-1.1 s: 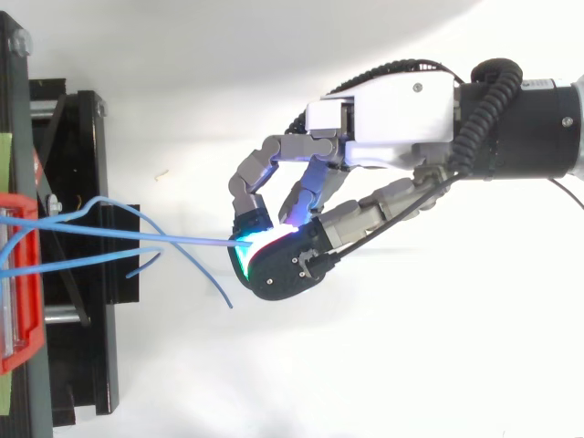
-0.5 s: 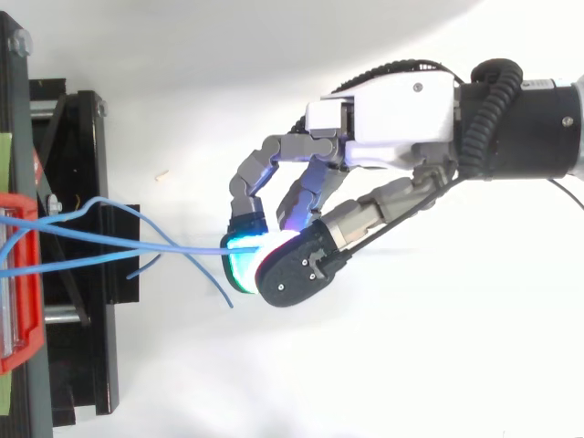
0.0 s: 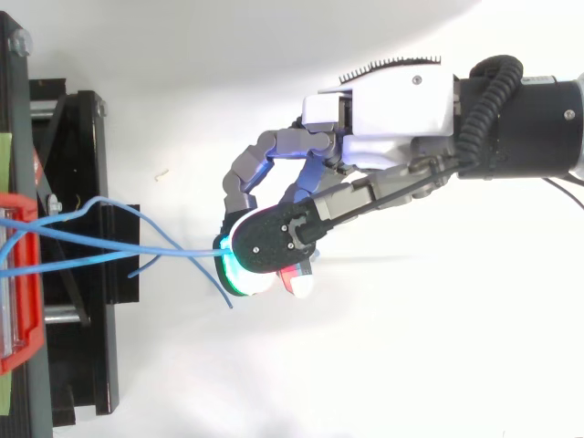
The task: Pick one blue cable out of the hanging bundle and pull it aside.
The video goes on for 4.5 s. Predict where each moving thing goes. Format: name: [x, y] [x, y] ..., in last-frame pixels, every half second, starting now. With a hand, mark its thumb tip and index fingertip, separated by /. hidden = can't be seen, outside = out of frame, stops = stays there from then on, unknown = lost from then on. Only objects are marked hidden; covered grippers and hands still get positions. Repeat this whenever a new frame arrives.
robot hand: [241, 249]/[245, 281] [244, 262]/[244, 282] [246, 267]/[244, 278] [247, 263]/[245, 273] [248, 266]/[244, 273] [249, 269]/[243, 276] [249, 277]/[242, 281] stops

